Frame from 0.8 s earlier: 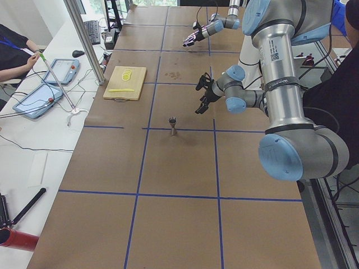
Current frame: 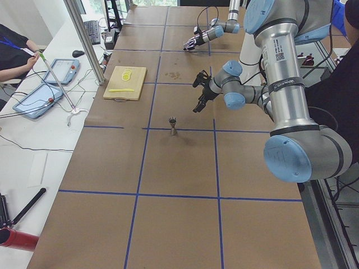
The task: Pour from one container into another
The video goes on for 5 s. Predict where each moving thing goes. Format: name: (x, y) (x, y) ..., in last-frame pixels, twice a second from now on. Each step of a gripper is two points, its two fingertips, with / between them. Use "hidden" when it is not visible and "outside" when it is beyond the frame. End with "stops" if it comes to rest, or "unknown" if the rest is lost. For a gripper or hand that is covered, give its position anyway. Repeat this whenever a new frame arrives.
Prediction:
robot's left gripper: (194, 111)/(200, 101) (194, 111)/(199, 101) (193, 110)/(199, 99) (192, 109)/(198, 98) (181, 107)/(189, 98) (162, 106)/(172, 99) (143, 117)/(156, 110) (134, 135)/(147, 125) (129, 167)/(142, 152) (140, 185)/(150, 168) (146, 193)/(154, 175)
robot's right gripper: (184, 50)/(185, 47) (185, 51)/(186, 45) (189, 52)/(189, 46) (197, 47)/(197, 41) (203, 46)/(202, 41) (204, 41)/(203, 35) (200, 29)/(199, 23) (194, 16)/(191, 11) (186, 10)/(184, 5) (183, 7)/(181, 2) (182, 5)/(181, 2)

